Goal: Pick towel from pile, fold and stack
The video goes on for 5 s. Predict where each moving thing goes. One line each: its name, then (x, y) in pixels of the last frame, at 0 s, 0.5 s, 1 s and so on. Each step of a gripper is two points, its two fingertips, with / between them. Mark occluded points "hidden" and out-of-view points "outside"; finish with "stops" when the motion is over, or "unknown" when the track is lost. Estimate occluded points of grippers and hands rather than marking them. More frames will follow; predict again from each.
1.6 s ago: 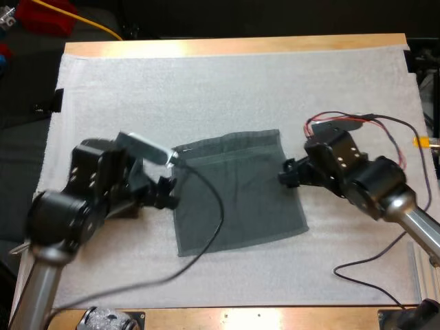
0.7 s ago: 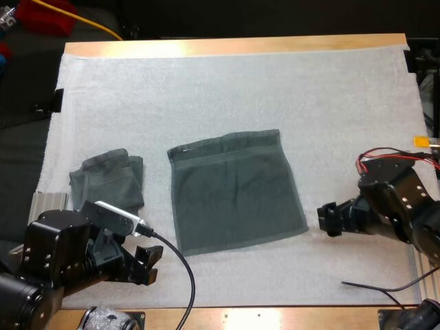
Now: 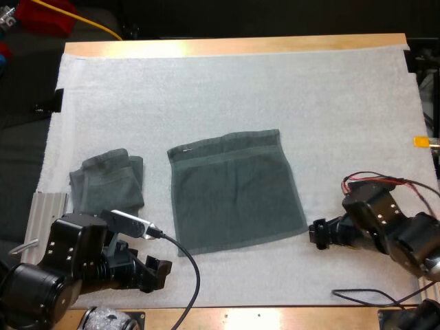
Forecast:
robot's left gripper: (140, 256)/(171, 260) (141, 256)/(172, 260) (142, 256)/(173, 261) (142, 256)/(173, 261) (142, 256)/(173, 261) (142, 256)/(173, 261) (142, 256)/(173, 261) (149, 257)/(179, 259) (168, 251)/(195, 249) (176, 246)/(203, 242) (180, 249)/(206, 243)
robot's right gripper: (314, 231)/(351, 212) (302, 226)/(334, 220) (290, 223)/(316, 224) (286, 220)/(312, 222) (283, 212)/(308, 217) (289, 215)/(304, 218) (299, 214)/(300, 215) stops

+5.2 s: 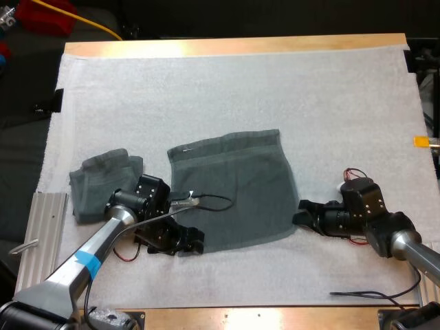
dark gray towel: (234, 192) (234, 192) (234, 192) (233, 191) (234, 195) (235, 207) (234, 217) (234, 213) (233, 204) (233, 199) (233, 196)
robot's left gripper: (181, 251)/(207, 244) (192, 252)/(216, 245) (198, 250)/(209, 247) (194, 252)/(198, 251) (196, 238)/(196, 238) (184, 251)/(185, 251) (178, 262)/(179, 262) (191, 252)/(192, 252) (193, 220)/(194, 220) (189, 197)/(190, 197) (192, 195)/(193, 195)
robot's right gripper: (297, 216)/(298, 216) (297, 216)/(298, 216) (297, 216)/(298, 216) (295, 214)/(296, 214) (297, 229)/(298, 229) (302, 244)/(302, 244) (302, 253)/(303, 253) (295, 223)/(295, 223) (291, 197)/(292, 197) (286, 176)/(287, 176) (291, 169)/(292, 169)

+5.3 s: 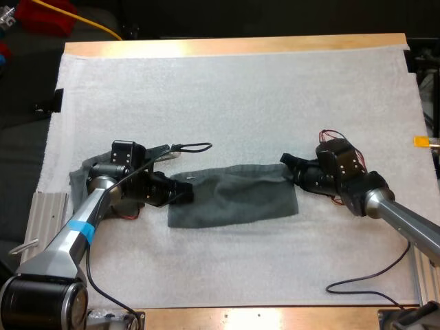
dark gray towel: (233, 196) (233, 196) (233, 196) (233, 196) (233, 196) (233, 196) (233, 196) (233, 196) (233, 196) (233, 196) (242, 196)
robot's left gripper: (189, 194)/(197, 191) (187, 180)/(206, 175) (176, 187)/(196, 188) (162, 208)/(185, 213) (159, 220)/(181, 226) (159, 225)/(181, 230) (158, 228)/(181, 232) (158, 230)/(181, 234) (158, 231)/(181, 234) (158, 235)/(181, 238) (159, 243)/(182, 245)
robot's right gripper: (289, 168)/(290, 168) (261, 152)/(285, 153) (265, 166)/(290, 162) (284, 186)/(311, 177) (295, 188)/(325, 177) (326, 169)/(354, 166) (317, 178)/(338, 180) (292, 179)/(311, 183) (278, 181)/(298, 184) (260, 188)/(280, 190) (277, 193)/(277, 193)

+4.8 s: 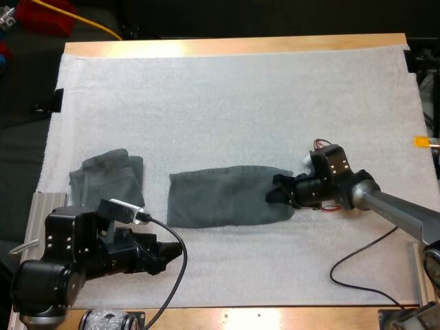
dark gray towel: (232, 197) (257, 195) (287, 196) (276, 195) (266, 195) (259, 196) stops
robot's left gripper: (159, 240)/(182, 242) (162, 244)/(184, 246) (165, 246)/(186, 246) stops
robot's right gripper: (268, 195)/(273, 195) (300, 192)/(301, 192) (332, 190)/(333, 190) (308, 186)/(309, 185) (269, 189)/(270, 188) (260, 192)/(260, 192) (248, 193)/(255, 193) (221, 200)/(240, 196) (215, 209)/(234, 205) (227, 208)/(247, 199) (246, 205)/(268, 192)

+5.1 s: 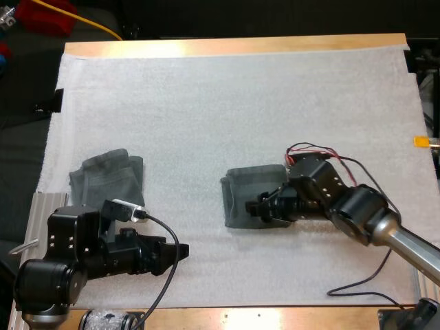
dark gray towel: (256, 197) (256, 197) (256, 197) (256, 197) (256, 197) (256, 197) (256, 197) (259, 198) (247, 194) (205, 171) (150, 163)
robot's left gripper: (168, 244)/(188, 245) (169, 224)/(189, 229) (178, 204)/(198, 199) (187, 197)/(206, 187) (191, 193)/(209, 181) (204, 197)/(223, 187) (232, 203)/(253, 194) (253, 209)/(272, 203) (256, 209)/(258, 209) (210, 172)/(211, 172) (150, 162)/(151, 162)
robot's right gripper: (248, 205)/(271, 191) (257, 207)/(280, 192) (261, 211)/(283, 195) (261, 211)/(283, 195) (261, 211)/(283, 195) (261, 211)/(283, 195) (261, 211)/(283, 195) (261, 211)/(283, 195) (260, 210)/(284, 196) (258, 209)/(281, 195) (250, 205)/(272, 192)

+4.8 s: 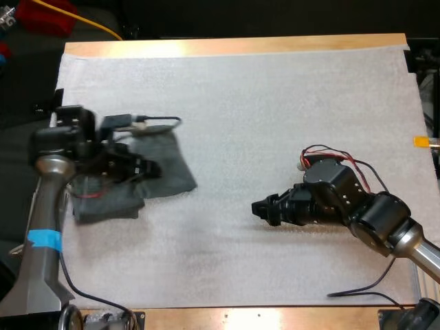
dark gray towel: (158, 163) (134, 164) (110, 176) (106, 187) (104, 191) (104, 191) (105, 191) (106, 191) (106, 192) stops
robot's left gripper: (161, 166)/(162, 166) (135, 164)/(136, 163) (112, 172)/(114, 172) (85, 193)/(102, 188) (62, 181)/(95, 170) (77, 153)/(110, 146) (91, 164)/(121, 157) (104, 173)/(132, 165) (93, 163)/(123, 155) (101, 199)/(131, 191) (112, 200)/(139, 191)
robot's right gripper: (254, 207)/(276, 193) (249, 205)/(271, 191) (248, 206)/(270, 192) (248, 206)/(270, 192) (248, 206)/(270, 192) (248, 206)/(270, 192) (247, 207)/(269, 194) (245, 204)/(266, 190) (234, 189)/(254, 175) stops

